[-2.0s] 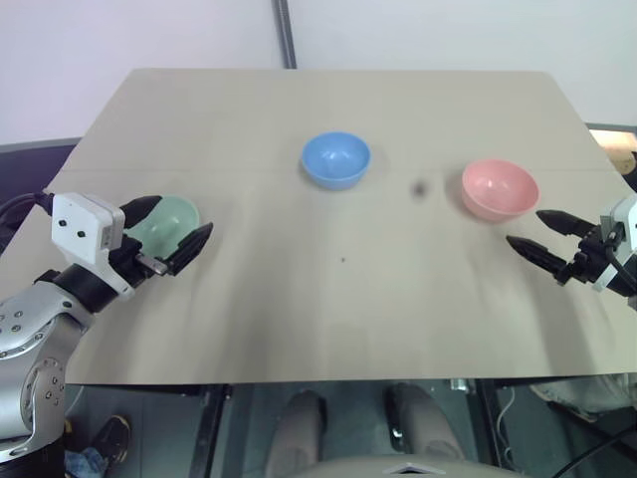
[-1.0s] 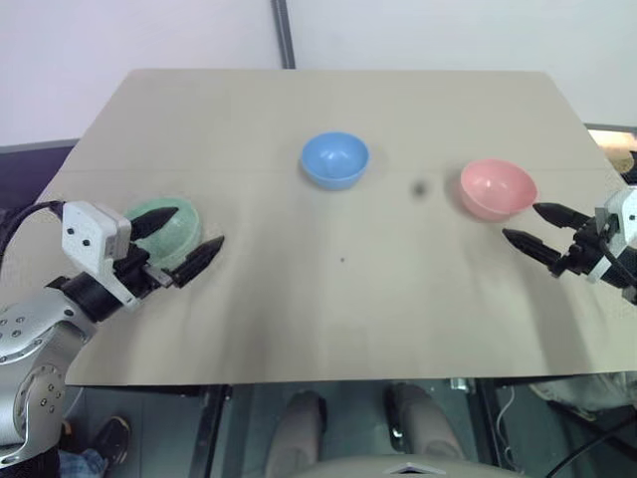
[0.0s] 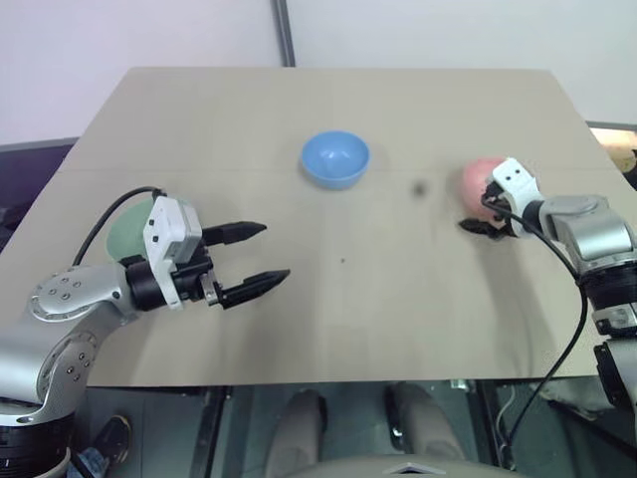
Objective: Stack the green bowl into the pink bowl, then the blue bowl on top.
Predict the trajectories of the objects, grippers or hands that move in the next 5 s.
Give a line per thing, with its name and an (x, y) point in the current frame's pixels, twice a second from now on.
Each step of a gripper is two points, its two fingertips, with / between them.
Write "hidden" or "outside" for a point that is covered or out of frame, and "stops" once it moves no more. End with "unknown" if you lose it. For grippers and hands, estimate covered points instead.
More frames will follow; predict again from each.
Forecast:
pink bowl: (500, 189) (479, 194) (378, 228) (363, 245) stops
green bowl: (154, 230) (154, 230) (154, 230) (154, 230) (154, 230) (154, 230) (153, 229) (150, 225) (147, 218) (267, 211) (347, 206)
left gripper: (267, 227)/(291, 271) (267, 231)/(291, 275) (266, 227)/(289, 272) (263, 225)/(285, 270) (248, 225)/(274, 266) (194, 232)/(232, 257) (146, 241)/(192, 252) (166, 239)/(191, 246) (183, 234)/(192, 238) (280, 243)/(283, 251) (342, 250)/(343, 259)
right gripper: (483, 195)/(458, 224) (458, 212)/(447, 220) (369, 256)/(363, 267) (358, 258)/(357, 280) (375, 216)/(369, 248) (422, 193)/(415, 226) (457, 176)/(453, 210) (456, 174)/(451, 209) (455, 173)/(449, 208) (450, 173)/(445, 208) (447, 172)/(441, 207)

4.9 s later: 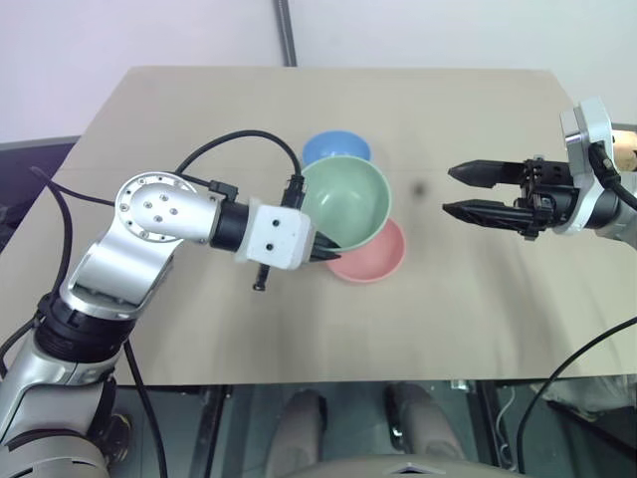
green bowl: (344, 203) (357, 215) (357, 239) (363, 240) stops
left gripper: (340, 247)/(341, 257) (349, 260)/(347, 268) (355, 258)/(346, 279) (338, 181)/(339, 223) (313, 139)/(325, 182) (315, 157)/(321, 197) (322, 169)/(323, 205) (335, 165)/(337, 197) (344, 170)/(343, 197) (349, 176)/(349, 186) (333, 169)/(332, 180)
right gripper: (447, 172)/(442, 207) (447, 173)/(440, 208) (449, 173)/(442, 208) (449, 175)/(442, 210) (450, 176)/(443, 210) (454, 174)/(445, 206) (468, 172)/(453, 200) (485, 178)/(468, 203) (490, 176)/(471, 201) stops

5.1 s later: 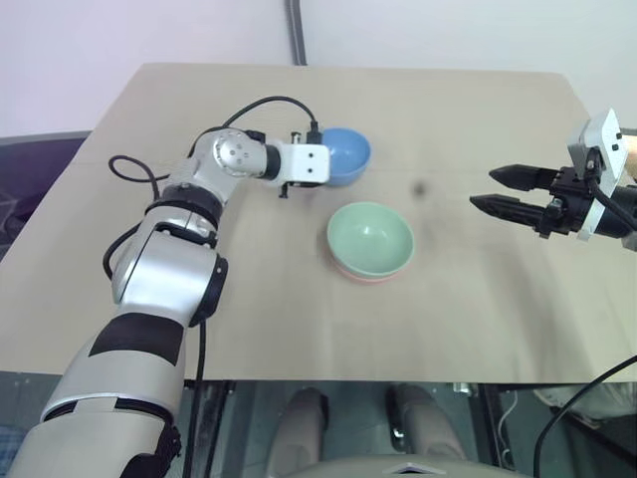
blue bowl: (337, 156) (339, 155) (342, 148) (348, 138) (354, 128) (400, 179) (373, 216) (373, 225) (368, 231) stops
left gripper: (328, 167)/(327, 179) (343, 162)/(342, 186) (349, 163)/(348, 181) (354, 161)/(353, 173) (358, 159)/(357, 166) (379, 210)/(382, 222) (351, 243)/(350, 254) (354, 248)/(347, 263) (365, 226)/(342, 260) (335, 194)/(323, 234) (259, 185)/(271, 219)
right gripper: (489, 173)/(469, 199) (484, 174)/(465, 200) (485, 175)/(466, 200) (485, 175)/(466, 200) (485, 175)/(466, 200) (485, 178)/(467, 203) (486, 183)/(470, 209) (484, 197)/(474, 229) (486, 198)/(476, 230) (487, 197)/(477, 229) (491, 195)/(482, 226)

